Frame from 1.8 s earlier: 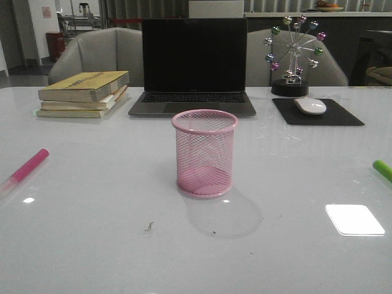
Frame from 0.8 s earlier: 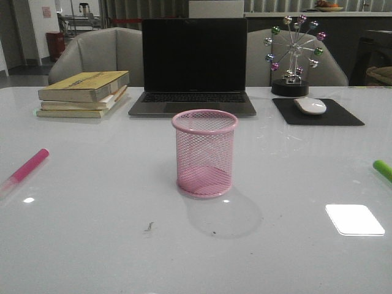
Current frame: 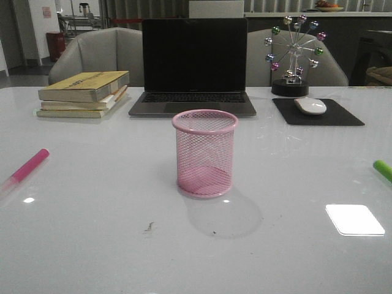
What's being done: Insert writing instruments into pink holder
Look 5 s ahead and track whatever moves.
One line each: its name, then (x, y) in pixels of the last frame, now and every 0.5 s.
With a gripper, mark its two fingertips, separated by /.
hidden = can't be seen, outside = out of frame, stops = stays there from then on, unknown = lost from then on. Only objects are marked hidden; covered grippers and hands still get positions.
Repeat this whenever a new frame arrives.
green pen: (387, 173) (387, 173) (387, 173) (387, 173) (387, 173) (388, 174) (386, 153) (353, 97) (275, 68) (223, 63) (213, 98)
right gripper: outside outside outside outside (377, 163)/(391, 163) (366, 172)/(390, 169) (362, 144)/(383, 142) (324, 74)/(344, 73) (252, 33)/(267, 35) (211, 15)/(221, 15) (224, 38)/(229, 26)

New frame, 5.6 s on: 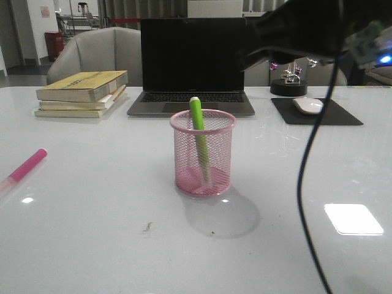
pink pen: (21, 172) (22, 172) (22, 172) (23, 172) (23, 172) (23, 172) (23, 172) (23, 172) (24, 166) (28, 143) (32, 121)
left gripper: outside outside outside outside outside outside (3, 117)/(33, 118) (13, 142)/(50, 147) (21, 153)/(55, 158) (31, 129)/(59, 133) (41, 105)/(62, 109)

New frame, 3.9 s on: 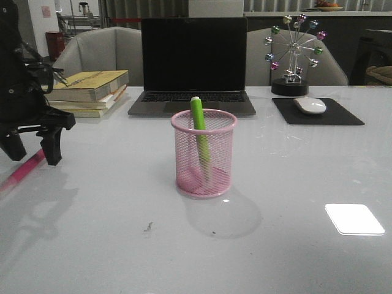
pink pen: (23, 172) (27, 149) (31, 127) (35, 104) (119, 24) (189, 45) (213, 87) (214, 111) (211, 134) (211, 138) (211, 138)
left gripper: (18, 159)/(54, 164) (29, 135)/(58, 140) (39, 111)/(61, 115) (49, 87)/(65, 91) outside (230, 44)/(236, 66) (233, 57)/(242, 81) (211, 55)/(221, 74) (172, 36)/(181, 47) (86, 7)/(98, 17) outside

